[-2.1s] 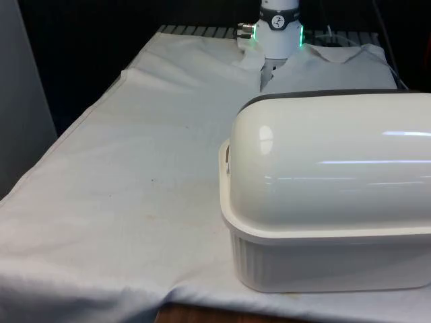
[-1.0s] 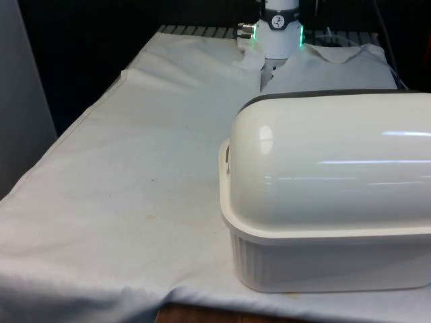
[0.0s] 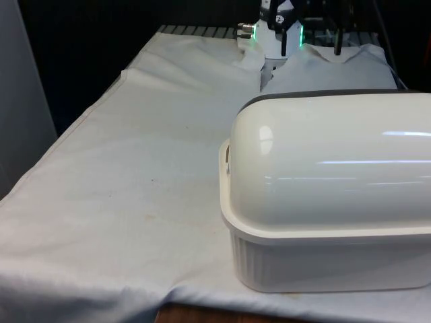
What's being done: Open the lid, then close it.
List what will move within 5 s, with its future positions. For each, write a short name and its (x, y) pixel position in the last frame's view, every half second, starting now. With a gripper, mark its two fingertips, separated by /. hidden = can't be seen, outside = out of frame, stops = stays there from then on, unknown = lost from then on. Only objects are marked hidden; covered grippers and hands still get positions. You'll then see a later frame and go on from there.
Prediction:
black two-finger gripper: (284, 55)/(337, 55) (295, 74)/(349, 73) (291, 94)/(344, 92) (286, 102)/(339, 101) (282, 111)/(334, 110) (282, 119)/(326, 119) (301, 124)/(306, 124) (313, 124)/(319, 124) (319, 127)/(324, 127) (320, 127)/(326, 127) (322, 126)/(328, 126)

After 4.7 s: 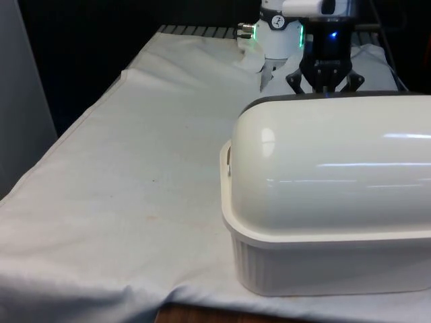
black two-finger gripper: (321, 127)/(327, 127) (323, 124)/(329, 124) (326, 116)/(332, 116) (329, 108)/(335, 108) (333, 100)/(339, 100) (337, 94)/(342, 94) (341, 91)/(347, 91) outside outside outside outside

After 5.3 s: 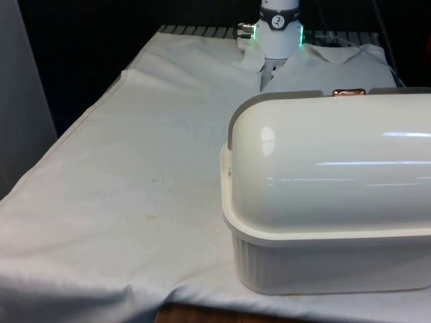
black two-finger gripper: outside outside outside (336, 5)/(386, 6) outside (344, 32)/(422, 34) (339, 55)/(416, 57) (342, 67)/(408, 69) (351, 79)/(390, 80) (360, 92)/(372, 92) (360, 95)/(367, 95)

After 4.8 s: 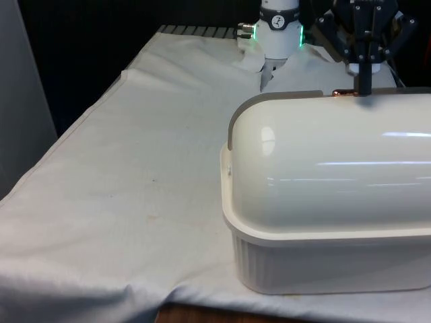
black two-finger gripper: (361, 95)/(368, 95) (358, 95)/(365, 95) (357, 95)/(363, 95) (356, 95)/(363, 95) (356, 95)/(362, 95) (362, 94)/(368, 94) (366, 93)/(372, 93) (364, 91)/(371, 91) (362, 90)/(369, 90) (355, 96)/(361, 96) (348, 103)/(354, 103)

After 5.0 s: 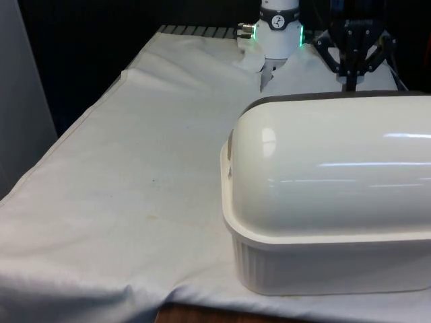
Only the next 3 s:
black two-finger gripper: (348, 103)/(354, 103) (343, 113)/(348, 113) (339, 118)/(345, 118) (330, 106)/(335, 106) (312, 98)/(317, 98) (302, 89)/(307, 89) (295, 87)/(311, 86)

